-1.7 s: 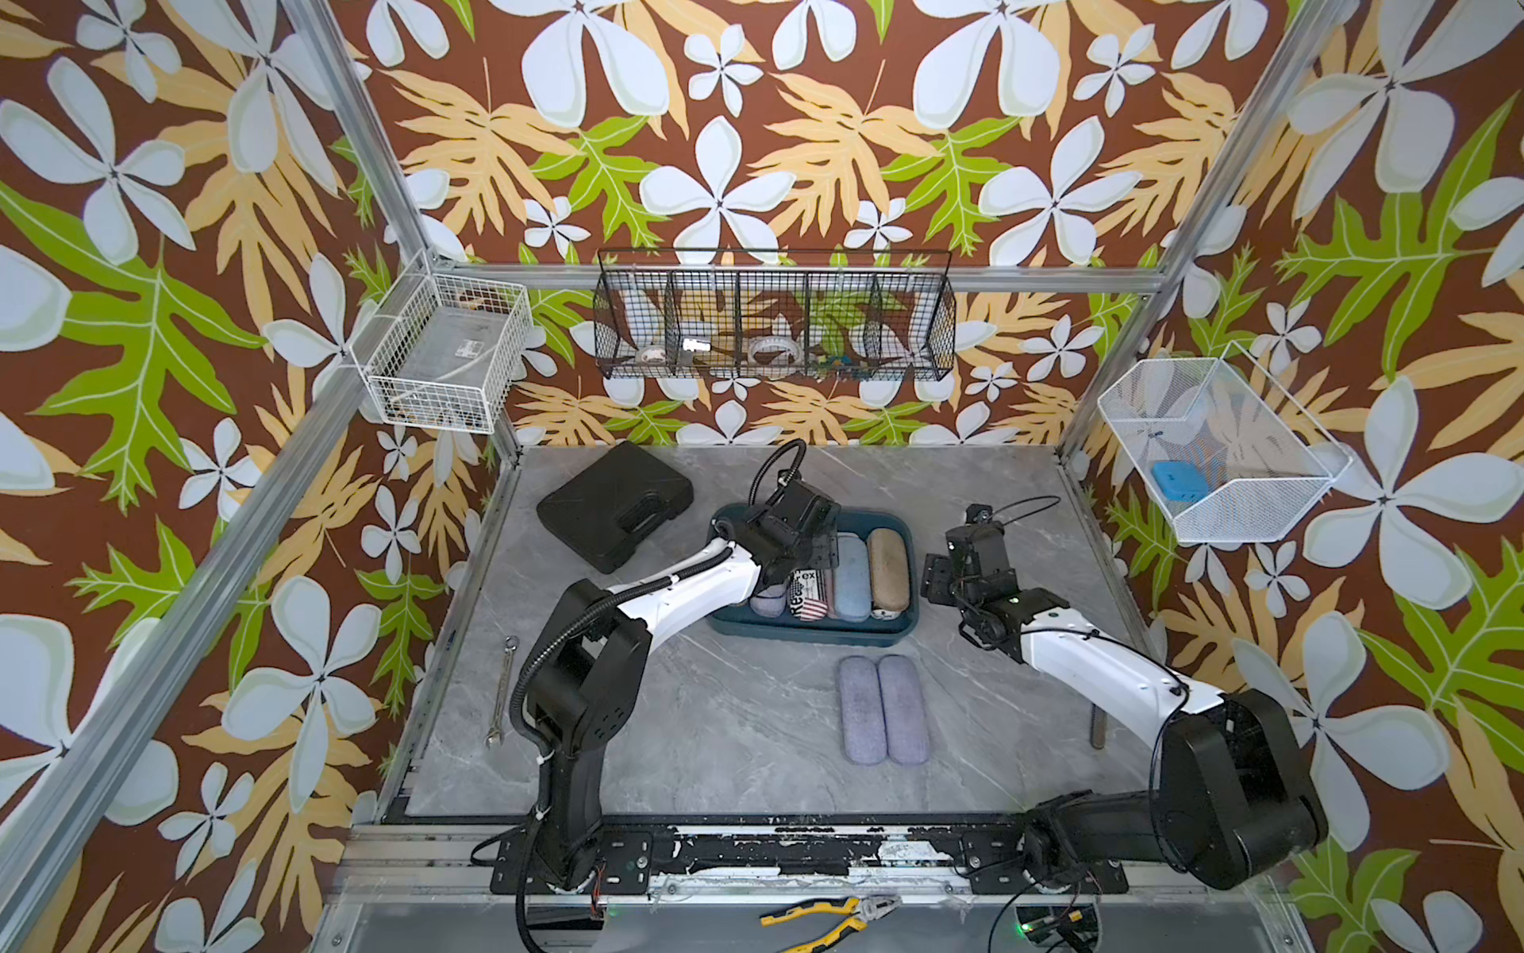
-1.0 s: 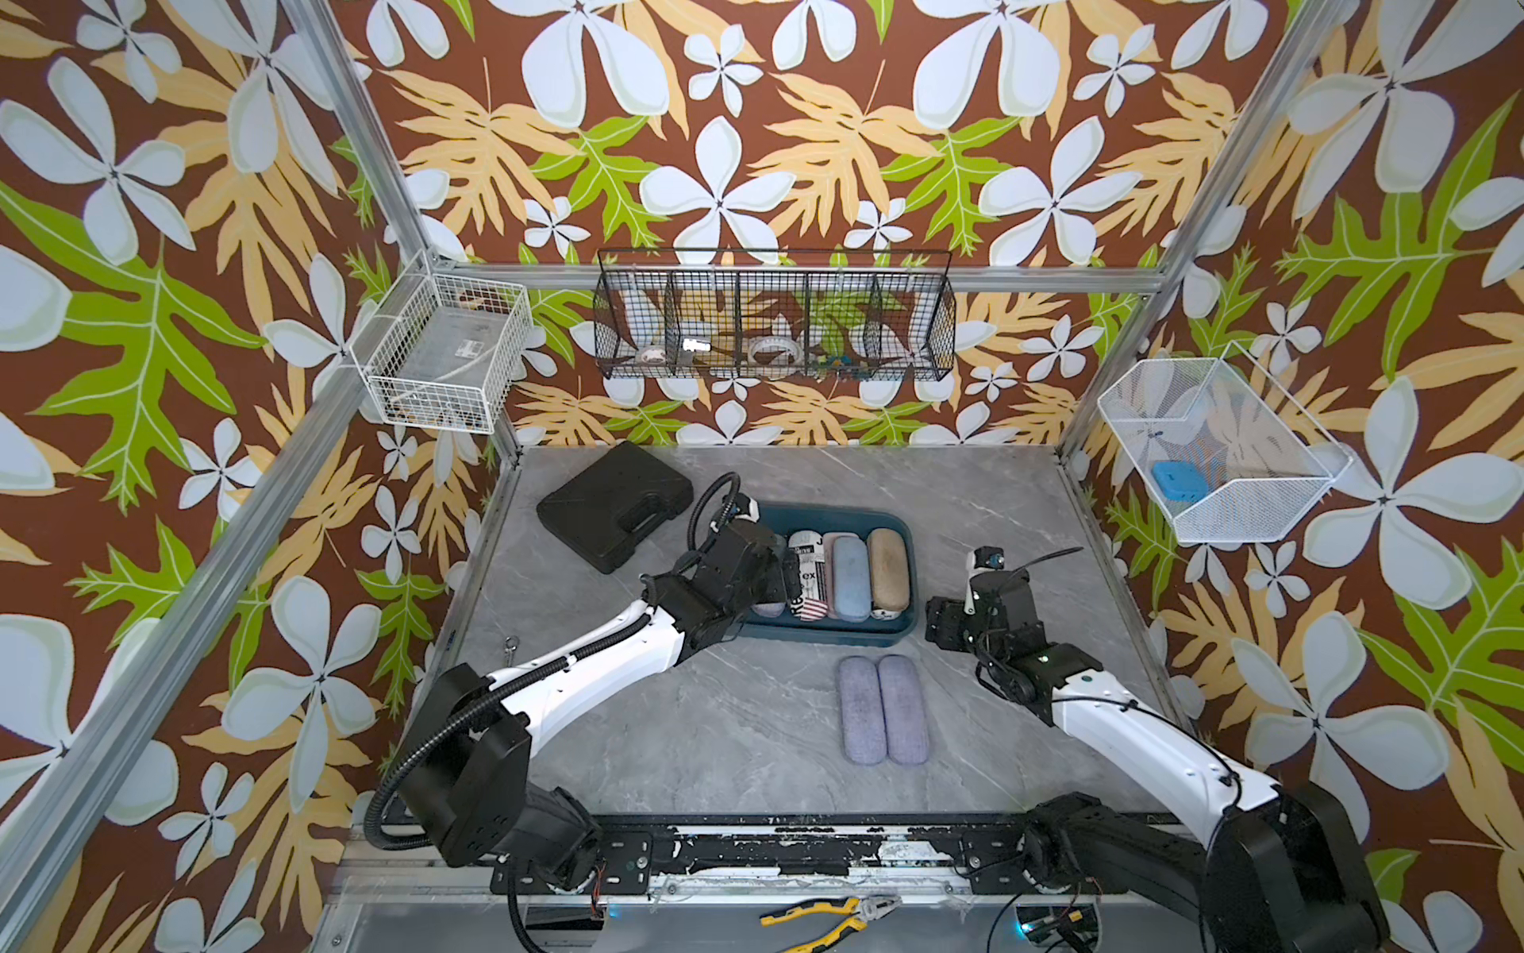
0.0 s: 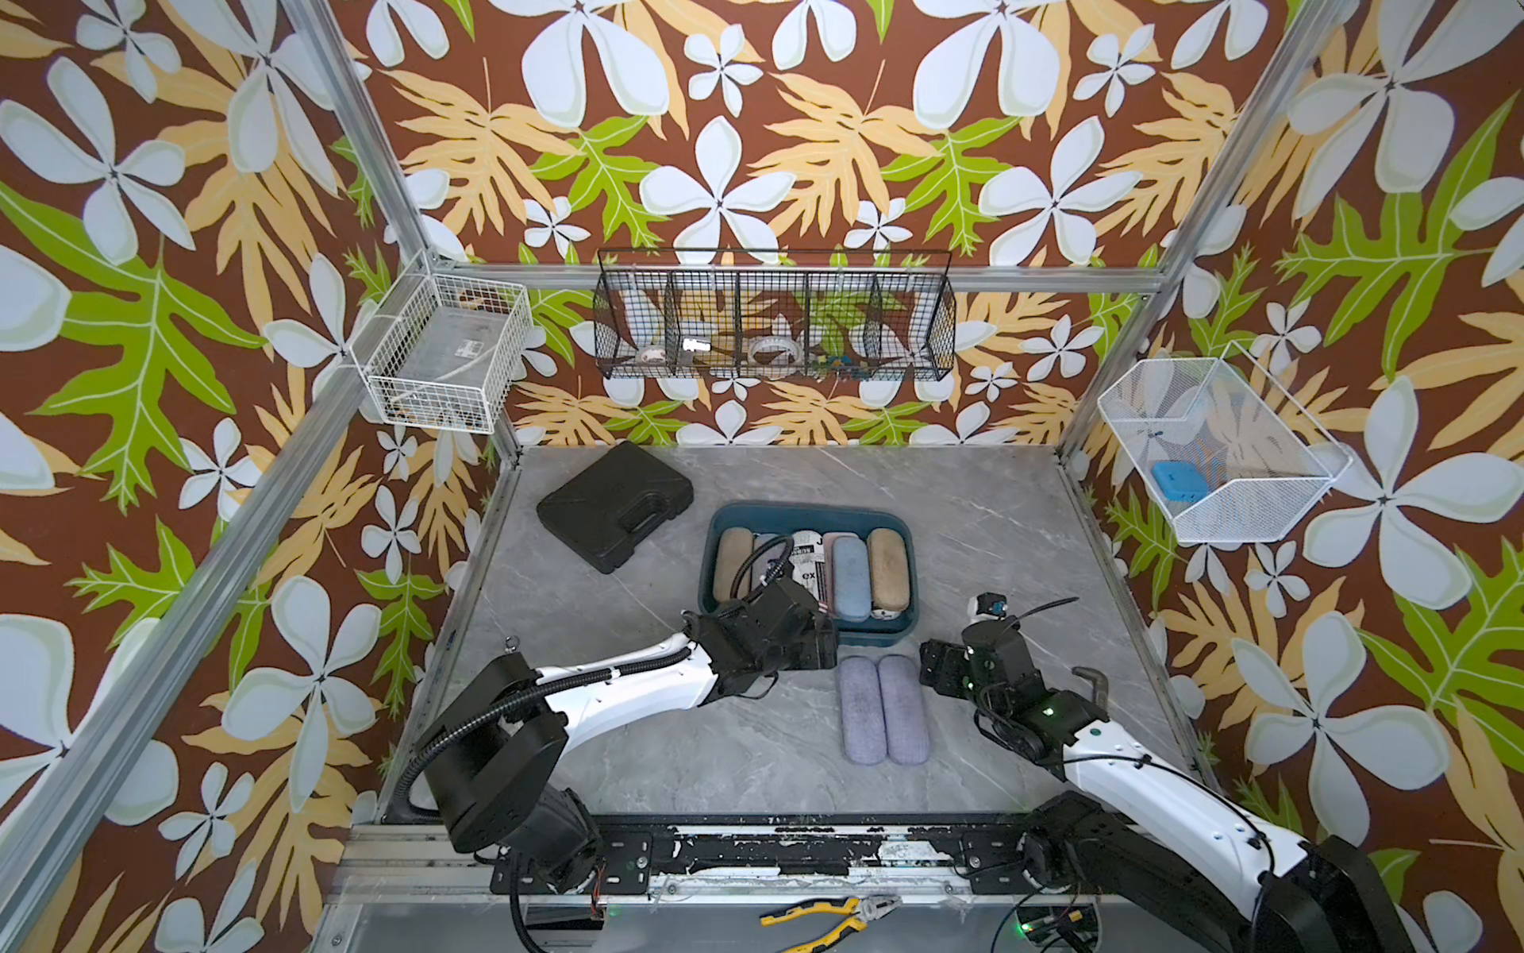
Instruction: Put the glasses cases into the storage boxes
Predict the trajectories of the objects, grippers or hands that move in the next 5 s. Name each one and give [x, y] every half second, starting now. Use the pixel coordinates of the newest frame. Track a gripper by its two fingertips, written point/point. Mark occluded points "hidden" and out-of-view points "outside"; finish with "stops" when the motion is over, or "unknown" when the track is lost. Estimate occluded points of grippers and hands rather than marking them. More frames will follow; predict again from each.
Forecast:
lavender glasses case: [862, 710] [862, 710] [862, 710] [855, 706] [853, 701] [828, 705] [804, 669] [787, 598] [777, 565] stops
robot's left gripper: [790, 639]/[838, 637] [841, 682]/[892, 693] [839, 701]/[890, 714] [828, 704]/[875, 716] [828, 697]/[868, 710] [803, 700]/[843, 712] [783, 665]/[825, 674] [754, 580]/[794, 578] [753, 556]/[790, 554] [753, 568]/[789, 567] [759, 570]/[795, 569]
robot's right gripper: [922, 648]/[969, 658] [951, 652]/[998, 668] [961, 661]/[1007, 679] [961, 666]/[1006, 683] [958, 666]/[1003, 684] [955, 661]/[1000, 678] [948, 641]/[995, 656] [941, 627]/[988, 640] stops

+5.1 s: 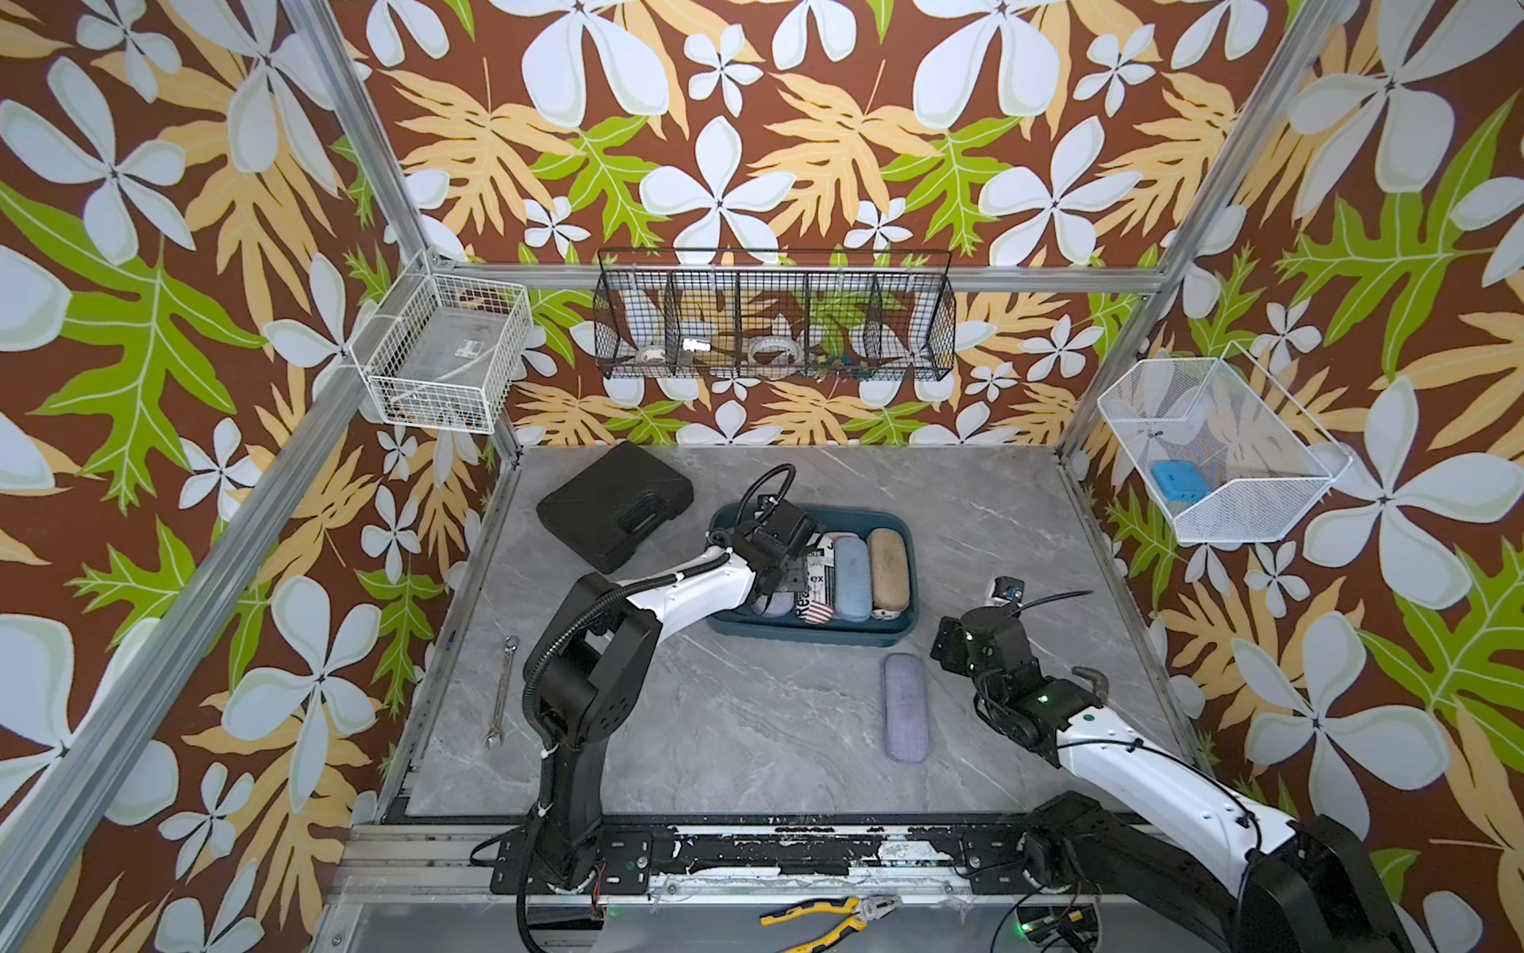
lavender glasses case: [905, 708] [905, 708] [905, 708] [905, 708] [905, 708] [905, 708] [904, 708] [897, 710] [859, 724] [825, 717] [806, 654]
robot's left gripper: [759, 570]/[797, 569] [758, 549]/[805, 546] [818, 587]/[868, 582] [861, 641]/[917, 639] [871, 679]/[930, 679] [884, 693]/[940, 694] [881, 694]/[933, 696] [882, 691]/[923, 695] [838, 705]/[879, 714] [796, 700]/[839, 707] [782, 626]/[826, 629]
robot's right gripper: [942, 622]/[990, 636] [940, 620]/[987, 634] [943, 618]/[990, 633] [973, 628]/[1019, 649] [987, 642]/[1031, 666] [989, 651]/[1032, 676] [983, 656]/[1027, 680] [981, 654]/[1025, 678] [986, 649]/[1030, 674] [981, 643]/[1026, 667] [974, 641]/[1019, 664]

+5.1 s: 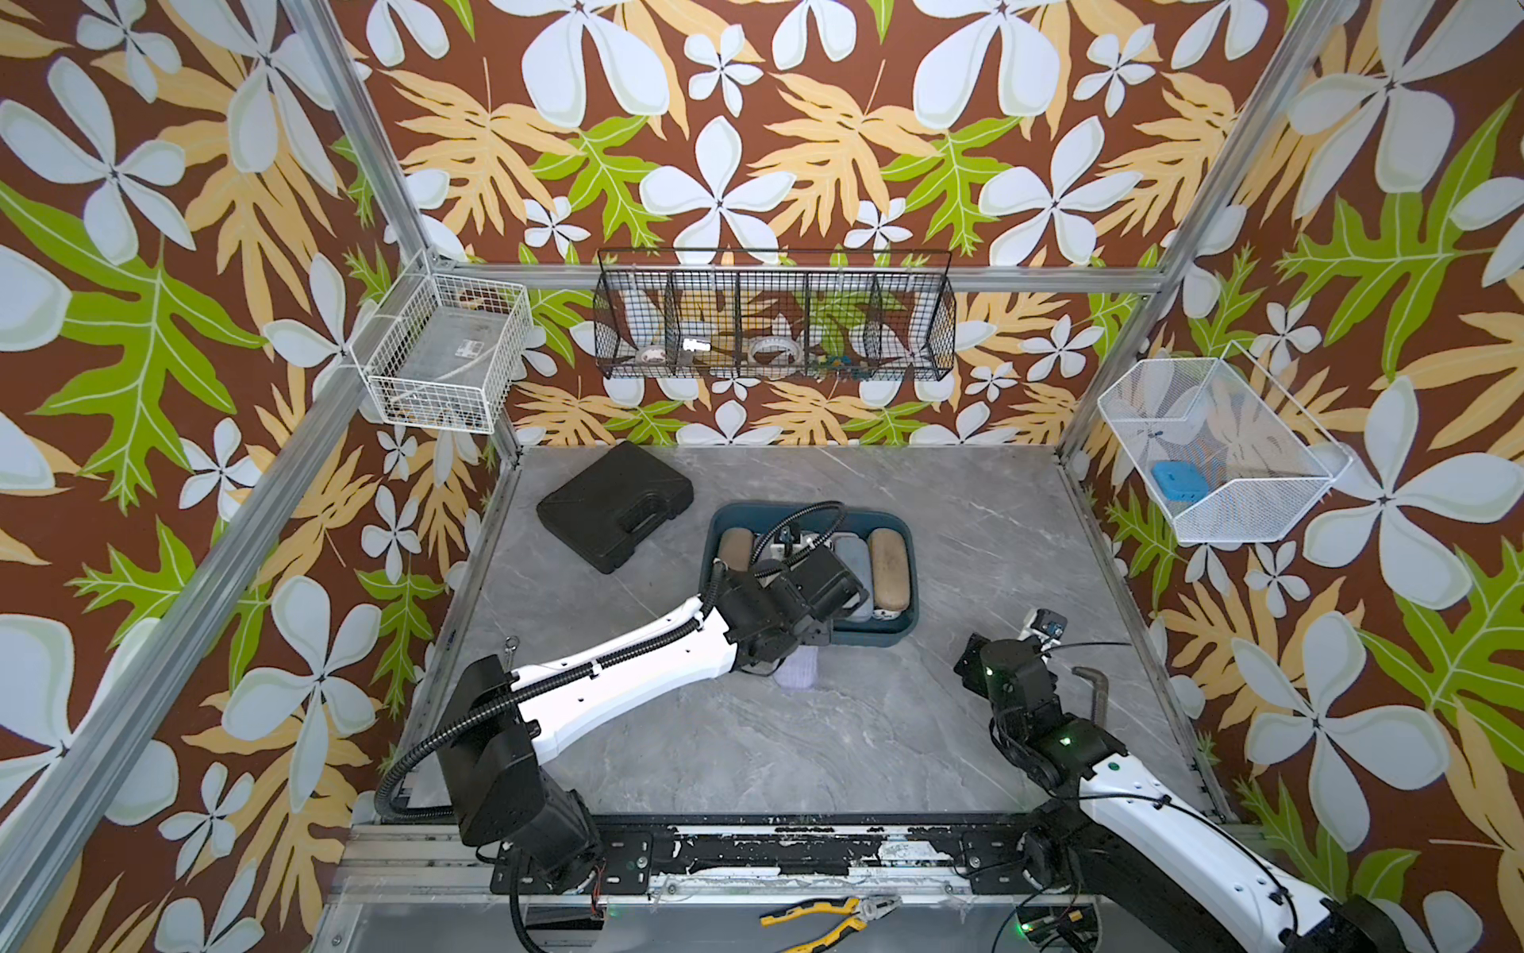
lavender glasses case: [800, 636] [755, 574] [741, 568] [734, 570] stops
robot's left gripper: [775, 610]/[820, 611] [729, 549]/[769, 545] [719, 545]/[756, 543] [717, 556]/[754, 557] [711, 541]/[759, 542] [646, 531]/[708, 524] [546, 601]/[610, 577] [537, 615]/[599, 589] [546, 587]/[607, 567] stops
robot's right gripper: [973, 638]/[1018, 661] [967, 626]/[1012, 649] [964, 620]/[1009, 642] [964, 618]/[1009, 641] [964, 611]/[1008, 635] [961, 588]/[1008, 606] [962, 565]/[1012, 579] [1012, 567]/[1062, 589] [1003, 573]/[1056, 588] [983, 582]/[1045, 591] [978, 578]/[1040, 586]

